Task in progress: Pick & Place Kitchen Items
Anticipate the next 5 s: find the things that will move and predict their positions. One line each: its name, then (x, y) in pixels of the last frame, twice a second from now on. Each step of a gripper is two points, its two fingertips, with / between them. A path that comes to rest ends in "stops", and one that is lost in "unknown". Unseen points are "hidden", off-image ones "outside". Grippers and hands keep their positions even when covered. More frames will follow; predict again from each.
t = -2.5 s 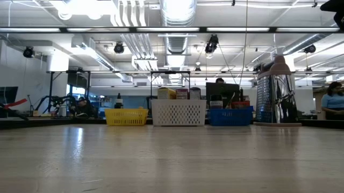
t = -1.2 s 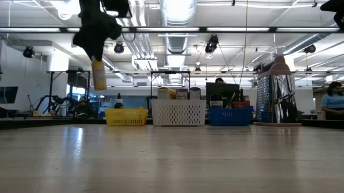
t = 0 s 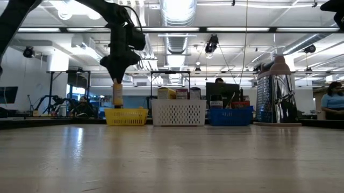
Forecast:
yellow squeeze bottle: (118, 92) (117, 103) (117, 109) stops
robot's left gripper: (114, 82)/(118, 81) (113, 93)/(117, 93) (113, 102)/(117, 102) (112, 100)/(117, 100) (117, 61)/(124, 59) (127, 15)/(130, 5) (108, 20)/(109, 12) (91, 17)/(81, 6) (79, 48)/(67, 40) (87, 54)/(76, 48) (88, 55)/(76, 49)

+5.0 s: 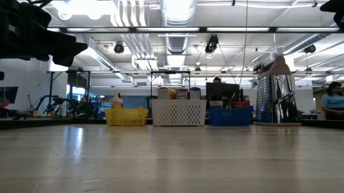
robot's right gripper: (322, 8)/(322, 8) (322, 8)/(322, 8) outside (281, 31)/(281, 31) (292, 37)/(292, 37) stops

